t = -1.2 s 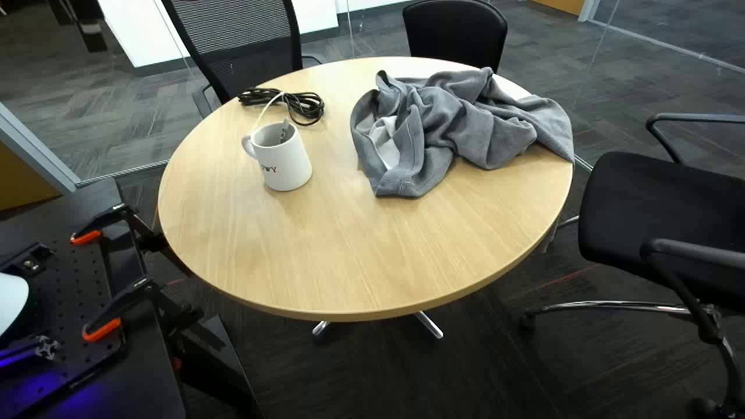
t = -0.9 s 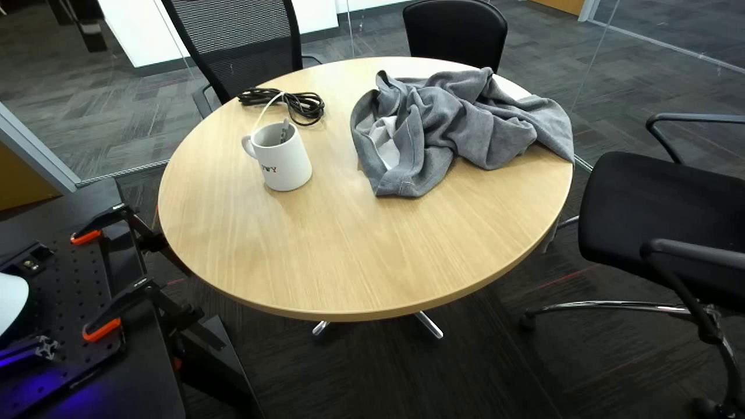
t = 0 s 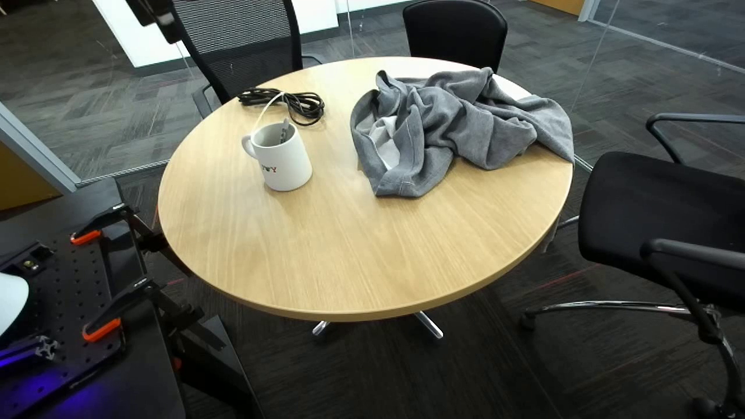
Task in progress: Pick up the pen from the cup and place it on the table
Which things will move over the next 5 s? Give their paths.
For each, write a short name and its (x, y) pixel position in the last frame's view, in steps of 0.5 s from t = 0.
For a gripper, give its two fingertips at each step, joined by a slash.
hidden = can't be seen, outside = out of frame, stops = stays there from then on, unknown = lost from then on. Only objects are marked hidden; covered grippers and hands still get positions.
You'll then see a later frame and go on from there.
gripper: (176, 40)/(150, 24) (228, 69)/(204, 54) (248, 106)/(226, 88) (251, 124)/(231, 107) (261, 121)/(247, 111) (272, 123)/(262, 117) (280, 132)/(271, 126) (286, 137)/(276, 131) (291, 140)/(280, 133) (291, 140)/(287, 137) (291, 135)/(287, 133)

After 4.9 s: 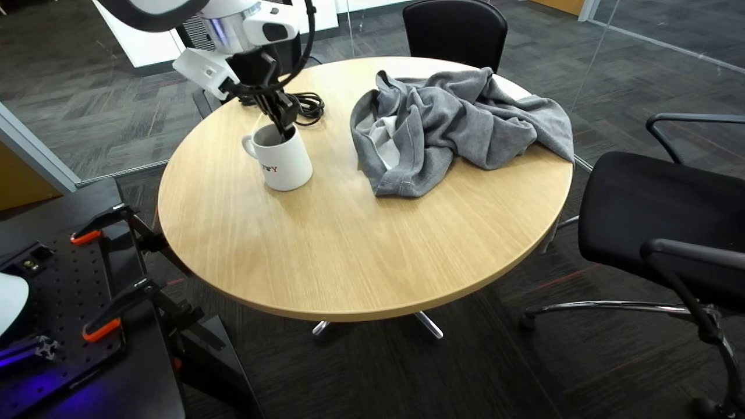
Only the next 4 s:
green-capped marker pen: (284, 147) (274, 114) (247, 64) (209, 57) (199, 81) (215, 118) (225, 149) (229, 163) (227, 163)
gripper: (291, 137)/(287, 135) (284, 102)/(280, 101) (254, 42)/(250, 41) (209, 33)/(204, 33) (205, 61)/(201, 61) (224, 103)/(220, 102) (233, 131)/(229, 131) (243, 134)/(226, 131) (251, 106)/(219, 102)

